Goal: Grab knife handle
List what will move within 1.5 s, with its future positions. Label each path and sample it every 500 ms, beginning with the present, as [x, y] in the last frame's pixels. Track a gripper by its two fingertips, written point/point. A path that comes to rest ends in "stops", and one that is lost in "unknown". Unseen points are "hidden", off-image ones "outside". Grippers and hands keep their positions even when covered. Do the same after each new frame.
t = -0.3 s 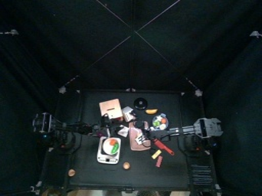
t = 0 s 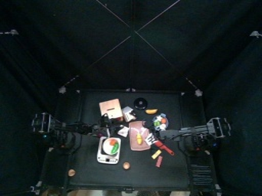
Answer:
right gripper: [145, 141]/[143, 126] [160, 151]/[156, 139] [162, 154]/[158, 141] [162, 155]/[157, 142]

